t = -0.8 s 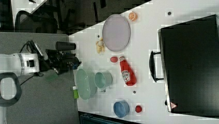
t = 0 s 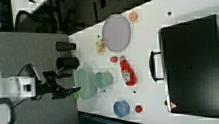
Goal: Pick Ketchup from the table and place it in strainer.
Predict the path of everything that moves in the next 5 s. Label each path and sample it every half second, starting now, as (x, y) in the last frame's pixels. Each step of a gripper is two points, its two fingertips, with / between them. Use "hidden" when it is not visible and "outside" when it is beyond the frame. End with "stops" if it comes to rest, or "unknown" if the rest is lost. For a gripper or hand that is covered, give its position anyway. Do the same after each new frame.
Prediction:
red ketchup bottle: (128, 72) (128, 72) (128, 72) (128, 72) (127, 72) (122, 73) (109, 72) (80, 67) (78, 74) (76, 82) (83, 83)
robot gripper: (80, 88)/(72, 75) (99, 81)/(93, 73) (118, 73)/(114, 70) (127, 72)/(123, 70) (132, 73)/(128, 71) (128, 74)/(123, 72) (116, 73)/(111, 71) (87, 69)/(82, 69) (84, 77)/(80, 76) (82, 84)/(78, 83) (87, 85)/(83, 85)

